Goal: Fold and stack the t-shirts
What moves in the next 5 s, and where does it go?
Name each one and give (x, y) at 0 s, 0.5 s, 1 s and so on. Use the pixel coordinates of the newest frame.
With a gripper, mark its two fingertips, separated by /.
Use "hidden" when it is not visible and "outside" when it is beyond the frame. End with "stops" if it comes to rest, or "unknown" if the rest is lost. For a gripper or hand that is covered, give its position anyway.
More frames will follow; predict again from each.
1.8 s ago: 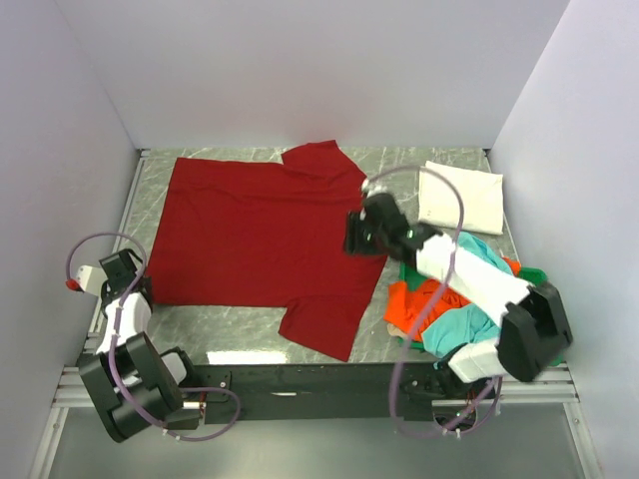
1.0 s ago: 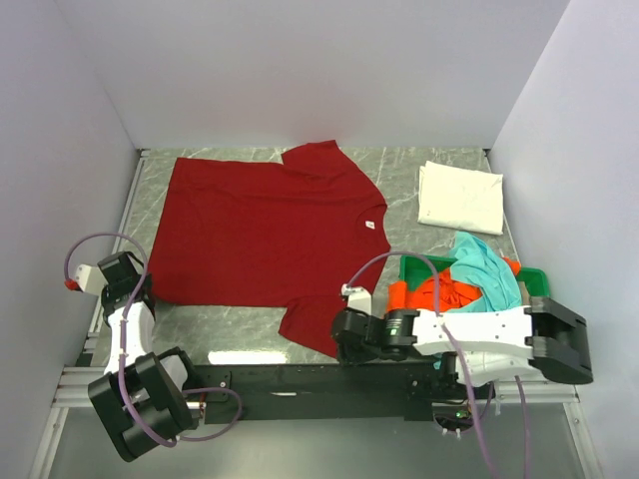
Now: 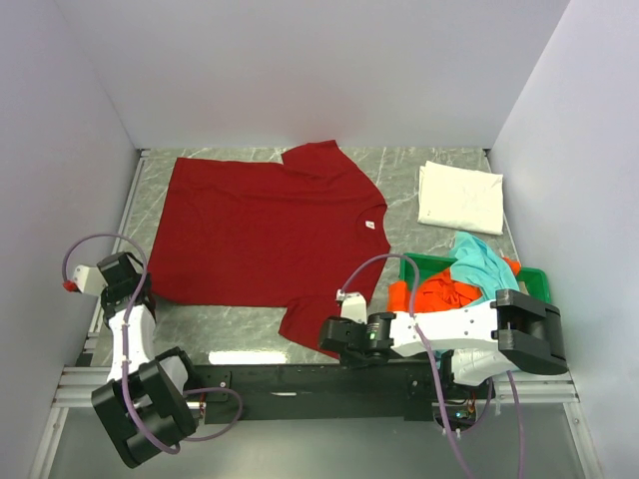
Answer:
dark red t-shirt: (273, 242) (273, 243) (272, 243) (269, 234) (269, 222) (271, 216) stops
robot's left gripper: (138, 283)/(138, 283) (134, 285)/(134, 285) (138, 287)/(138, 287) (140, 263)/(140, 263) (147, 241)/(147, 241) (154, 219)/(154, 219) (154, 216)/(154, 216) (158, 216)/(158, 216) (161, 216)/(176, 193) (180, 217)/(201, 196) (187, 239)/(207, 219)
robot's right gripper: (346, 359)/(346, 359) (348, 360)/(348, 360) (351, 336)/(351, 336) (359, 272)/(359, 272) (356, 227)/(356, 227) (358, 206)/(358, 206) (363, 203)/(363, 203) (363, 200)/(363, 200) (353, 201)/(370, 201) (317, 247)/(330, 245) (316, 252)/(329, 250)

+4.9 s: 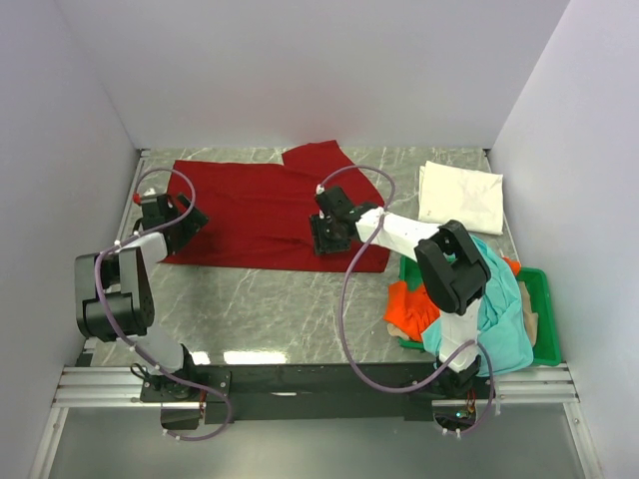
robot's left gripper: (188, 238)/(208, 218) (182, 243)/(202, 223) (179, 243)/(198, 223) (177, 244)/(196, 223) (176, 244)/(195, 223) (176, 244)/(194, 223) (160, 245)/(181, 223) (149, 260)/(170, 240) (150, 264)/(166, 248) (149, 259)/(164, 245) (155, 250)/(156, 249)
robot's right gripper: (316, 253)/(329, 251) (317, 249)/(328, 247) (320, 251)/(326, 250) (323, 243)/(323, 243) (313, 218)/(313, 218) (302, 213)/(315, 211) (332, 231)/(351, 229) (365, 254)/(383, 254) (366, 258)/(382, 259) (368, 260)/(379, 260) (374, 263)/(374, 263)

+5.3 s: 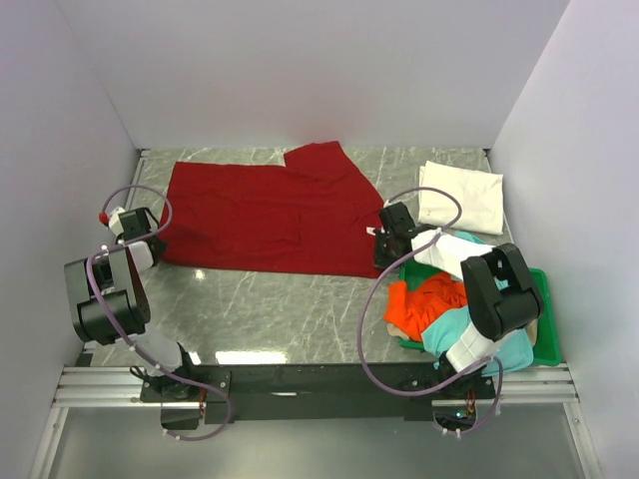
robot's left gripper: (154, 252)/(154, 252) (145, 271)/(149, 267) (128, 267)/(147, 244) (148, 254)/(167, 238) (154, 248)/(170, 235) (160, 240)/(168, 234) (165, 237)/(165, 237) (165, 237)/(165, 237) (162, 239)/(162, 239) (159, 241)/(159, 241) (153, 239)/(153, 239)
robot's right gripper: (377, 266)/(377, 266) (379, 276)/(381, 276) (367, 250)/(384, 251) (356, 236)/(368, 236) (353, 236)/(365, 236) (353, 236)/(364, 236) (353, 235)/(363, 235) (349, 226)/(359, 226) (349, 225)/(357, 225) (354, 225)/(354, 225) (355, 224)/(355, 224)

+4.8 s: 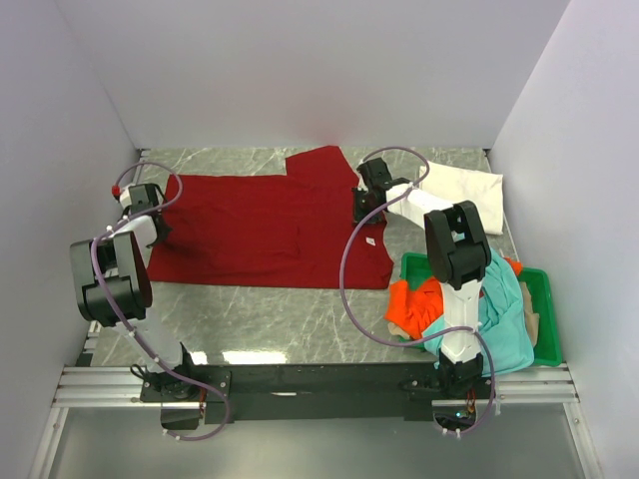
robot's left gripper: (155, 238)/(155, 238) (156, 238)/(159, 236) (161, 238)/(170, 232) (167, 237)/(167, 237) (160, 241)/(160, 241) (156, 242)/(156, 242) (155, 241)/(155, 241) (153, 235)/(154, 235) (143, 230)/(169, 212) (164, 232)/(190, 214) (175, 248)/(195, 227)
robot's right gripper: (355, 225)/(355, 225) (356, 224)/(356, 224) (356, 224)/(356, 224) (356, 224)/(356, 224) (356, 224)/(356, 224) (356, 224)/(356, 224) (356, 224)/(356, 224) (356, 224)/(356, 224) (357, 224)/(357, 224) (359, 214)/(370, 215) (342, 250)/(354, 250)

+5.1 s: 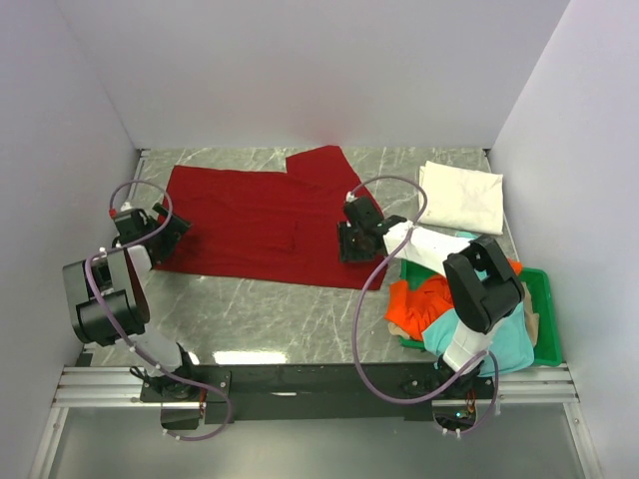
dark red t-shirt: (272, 222) (268, 224) (265, 237) (268, 251) stops
robot's left gripper: (173, 246)/(190, 224) (167, 255)/(180, 231) (164, 269)/(174, 244) (166, 286)/(176, 259) (165, 282)/(175, 254) (148, 229)/(162, 204) (146, 233)/(166, 207) (159, 261)/(177, 233) (165, 277)/(182, 249) (171, 275)/(186, 247) (171, 271)/(186, 243)
robot's right gripper: (341, 259)/(353, 258) (340, 270)/(351, 270) (340, 289)/(352, 289) (338, 309)/(350, 309) (345, 304)/(360, 303) (350, 218)/(364, 220) (339, 230)/(351, 231) (335, 259)/(346, 259) (341, 274)/(352, 273) stops

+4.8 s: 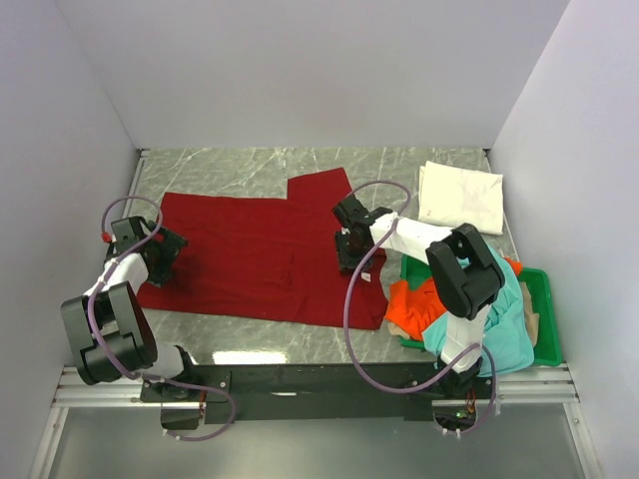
dark red t-shirt: (269, 254) (268, 254) (268, 254) (268, 254) (266, 259) (265, 272) (267, 281) (269, 287) stops
robot's left gripper: (172, 272)/(187, 244) (170, 269)/(185, 241) (169, 267)/(184, 239) (166, 273)/(179, 245) (162, 286)/(171, 255) (160, 303)/(166, 270) (161, 308)/(166, 275) (142, 289)/(151, 255) (148, 260)/(165, 230) (150, 251)/(169, 224) (151, 248)/(171, 222)
robot's right gripper: (343, 273)/(353, 272) (344, 272)/(354, 271) (344, 264)/(355, 263) (344, 269)/(355, 267) (345, 272)/(355, 271) (344, 291)/(354, 289) (345, 302)/(356, 301) (340, 273)/(351, 271) (350, 204)/(359, 204) (341, 189)/(350, 190) (341, 192)/(350, 192)

